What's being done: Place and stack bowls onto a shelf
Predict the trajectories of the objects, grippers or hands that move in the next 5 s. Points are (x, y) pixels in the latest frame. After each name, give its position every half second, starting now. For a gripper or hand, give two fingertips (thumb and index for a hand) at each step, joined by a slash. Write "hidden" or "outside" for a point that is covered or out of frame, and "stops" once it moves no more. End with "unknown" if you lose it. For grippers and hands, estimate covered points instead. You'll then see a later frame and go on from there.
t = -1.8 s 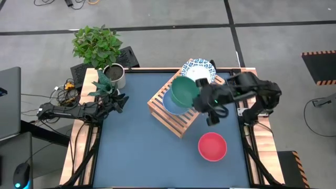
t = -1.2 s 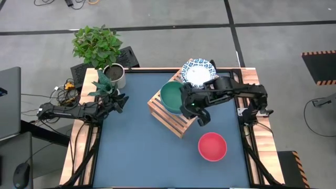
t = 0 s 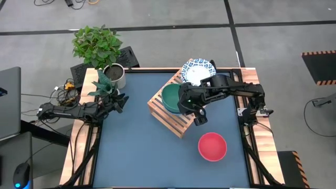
right gripper: (183, 104)/(185, 106) (183, 106)/(185, 107) (184, 106)/(186, 107) (182, 103)/(186, 111) (192, 111)/(196, 119) (212, 134)/(217, 142) (216, 150)/(218, 160) (216, 150)/(218, 161) (215, 150)/(217, 160) (215, 151)/(217, 159) (215, 154)/(216, 156)

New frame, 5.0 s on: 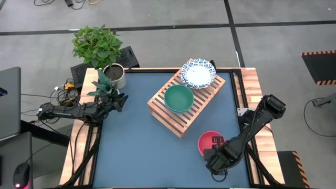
red bowl: (212, 145) (215, 144) (215, 141) (218, 138) (219, 131) (215, 125) (205, 108) (191, 90) (182, 93) (181, 96) (181, 96)
pink bowl: (212, 146) (214, 145) (214, 144) (216, 142) (215, 147) (212, 158) (211, 155) (215, 162) (214, 161) (213, 158) (214, 157)
right gripper: (215, 154)/(216, 156) (217, 152)/(218, 155) (218, 149)/(219, 151) (221, 146)/(222, 148) (222, 139)/(223, 142) (220, 133)/(221, 135) (212, 115)/(214, 117) (200, 97)/(202, 99) (189, 99)/(191, 101) stops

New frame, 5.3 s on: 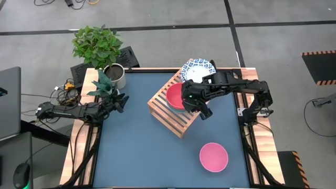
pink bowl: (214, 157) (214, 157) (214, 157) (214, 157) (214, 157) (214, 157) (214, 152) (214, 137) (207, 106) (192, 88) (185, 86)
right gripper: (186, 98)/(191, 104) (192, 97)/(196, 104) (202, 125)/(205, 133) (213, 137)/(213, 147) (216, 141)/(215, 150) (217, 142)/(215, 149) (217, 141)/(216, 144) (218, 125)/(217, 127) (212, 93)/(211, 95) (198, 76)/(197, 79) (190, 74)/(189, 77)

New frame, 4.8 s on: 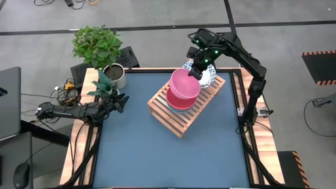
pink bowl: (185, 84) (185, 88) (183, 93) (181, 93) stops
right gripper: (191, 73)/(189, 75) (190, 77)/(188, 79) (190, 81)/(187, 85) (194, 75)/(189, 81) (200, 70)/(195, 75) (205, 72)/(202, 77) (210, 73)/(209, 79) (211, 82)/(209, 87) (202, 89)/(199, 93) (190, 89)/(188, 92) (195, 90)/(193, 92)

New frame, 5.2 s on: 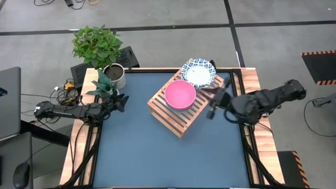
left gripper: (124, 93)/(129, 96) (127, 94)/(131, 98) (133, 106)/(133, 114) (134, 111)/(132, 121) (134, 109)/(134, 117) stops
right gripper: (202, 88)/(201, 90) (216, 92)/(214, 95) (215, 111)/(215, 114) (211, 110)/(211, 114) stops
human hand: outside outside outside outside outside outside (6, 179)/(21, 170) (10, 175)/(25, 167) (14, 173)/(26, 166) stops

